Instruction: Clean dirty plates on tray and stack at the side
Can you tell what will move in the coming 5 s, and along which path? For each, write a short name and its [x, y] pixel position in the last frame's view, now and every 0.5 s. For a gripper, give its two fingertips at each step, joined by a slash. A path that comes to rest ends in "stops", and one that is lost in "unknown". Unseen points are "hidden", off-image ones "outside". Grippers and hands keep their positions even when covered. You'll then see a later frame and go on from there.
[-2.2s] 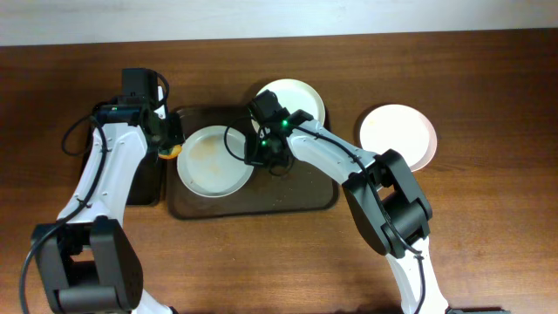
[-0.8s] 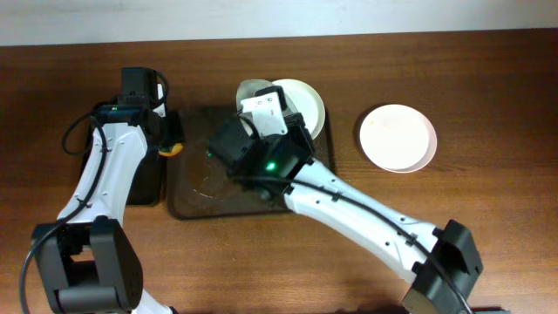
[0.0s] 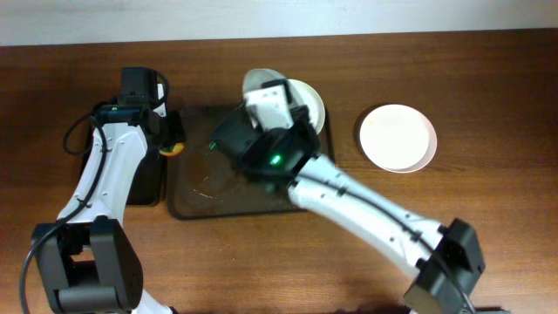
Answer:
pale grey plate: [271, 106] [365, 110] [399, 127] [398, 136] stops
cream white plate: [288, 113] [288, 113] [288, 113] [288, 113] [288, 113] [288, 113] [277, 132] [264, 156] [265, 156] [252, 155] [236, 154]
robot's right gripper: [306, 109]/[306, 109] [411, 110]/[411, 111] [443, 145]/[443, 145] [396, 132]/[413, 141] [319, 120]/[335, 127] [307, 137]/[315, 141] [301, 143]/[301, 143] [293, 171]/[306, 174] [291, 128]/[307, 124] [293, 151]/[297, 151] [273, 156]/[274, 156]

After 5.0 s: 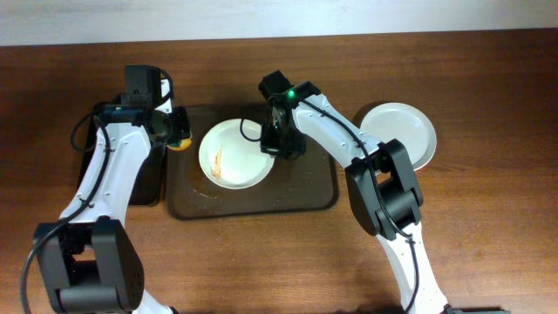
yellow and green sponge: [179, 136] [194, 138] [209, 139] [217, 137] [221, 133] [220, 151] [214, 144] [218, 140] [222, 136] [229, 143] [233, 145]
robot's left gripper: [178, 129]/[178, 129] [179, 130]/[179, 130] [210, 130]/[210, 130] [219, 139]/[219, 139] [227, 131]/[227, 131] [228, 156]/[228, 156] [210, 133]/[210, 133] [224, 152]/[224, 152] [230, 131]/[230, 131] [224, 145]/[224, 145] [243, 140]/[243, 140]
robot's right gripper: [273, 156]/[274, 156] [271, 152]/[272, 152] [271, 152]/[271, 152] [270, 150]/[270, 150] [270, 150]/[270, 150] [269, 149]/[269, 149] [268, 148]/[268, 148] stops

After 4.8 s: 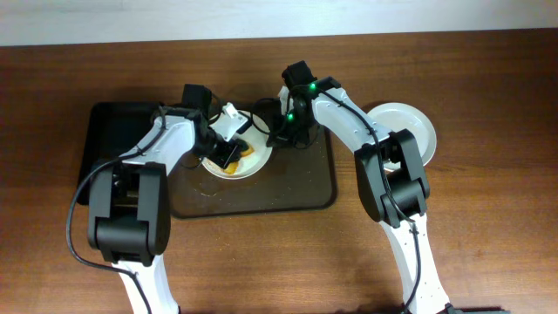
yellow and green sponge: [236, 158] [228, 126] [219, 153] [237, 140] [211, 142] [228, 154] [220, 128] [210, 148] [237, 149] [236, 127] [237, 120]
robot's left gripper: [239, 161]/[239, 161] [228, 126]/[228, 126] [219, 161]/[219, 161] [239, 140]/[239, 140] [209, 145]/[209, 145] [229, 157]/[229, 157] [219, 129]/[219, 129] [212, 155]/[212, 155] [239, 149]/[239, 149] [238, 126]/[238, 126] [237, 119]/[237, 119]

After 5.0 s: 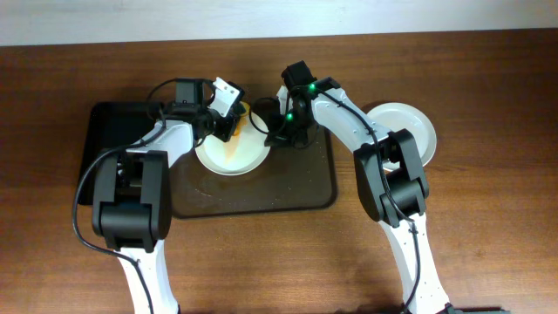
cream white plate: [232, 141] [229, 142] [233, 145] [260, 136] [280, 116] [282, 91] [300, 92] [330, 105] [360, 118] [390, 132] [397, 137]
yellow and green sponge: [239, 120] [209, 134] [199, 140] [185, 125] [203, 142] [205, 146] [207, 145] [202, 139] [198, 133] [193, 127] [175, 135]
robot's left gripper: [238, 119]/[238, 119] [202, 135]/[202, 135] [193, 134]/[193, 134] [181, 121]/[181, 121] [205, 142]/[205, 142] [209, 144]/[209, 144] [209, 144]/[209, 144] [209, 144]/[209, 144] [209, 143]/[209, 143] [194, 127]/[194, 127] [174, 130]/[174, 130]
robot's right gripper: [267, 145]/[267, 145] [264, 146]/[264, 146] [264, 148]/[264, 148] [296, 130]/[296, 130] [316, 110]/[316, 110] [305, 97]/[305, 97] [323, 98]/[323, 98] [427, 105]/[427, 105] [426, 147]/[426, 147] [423, 150]/[426, 152] [428, 145]/[439, 150]

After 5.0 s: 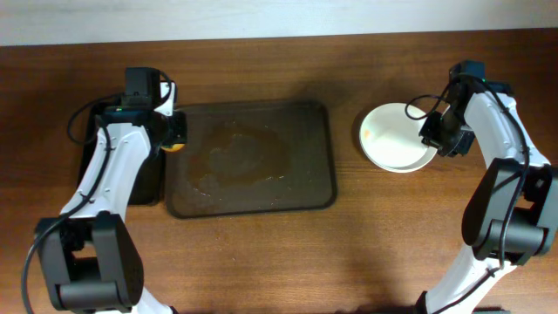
yellow and green sponge: [173, 136] [140, 147] [151, 155] stops
robot's left gripper: [171, 131]/[171, 131] [135, 144]/[135, 144] [117, 153]/[157, 146] [133, 113]/[172, 105] [138, 112]/[176, 104] [139, 111]/[177, 104] [139, 111]/[177, 104] [139, 111]/[177, 104] [139, 111]/[177, 104] [139, 111]/[177, 104] [133, 116]/[176, 114]
robot's right gripper: [427, 144]/[438, 149] [362, 129]/[393, 134] [357, 123]/[398, 128] [396, 101]/[450, 106] [407, 126]/[463, 128] [422, 137]/[483, 136] [411, 180]/[463, 179] [399, 182]/[446, 180] [384, 192]/[428, 186] stops

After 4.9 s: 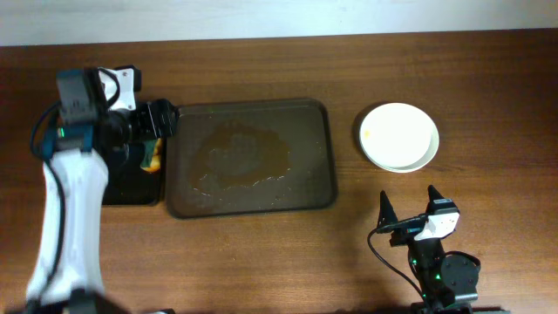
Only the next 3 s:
robot's left gripper: [136, 117]/[176, 112] [129, 158]/[181, 168] [131, 186]/[181, 190] [136, 198]/[184, 200] stops

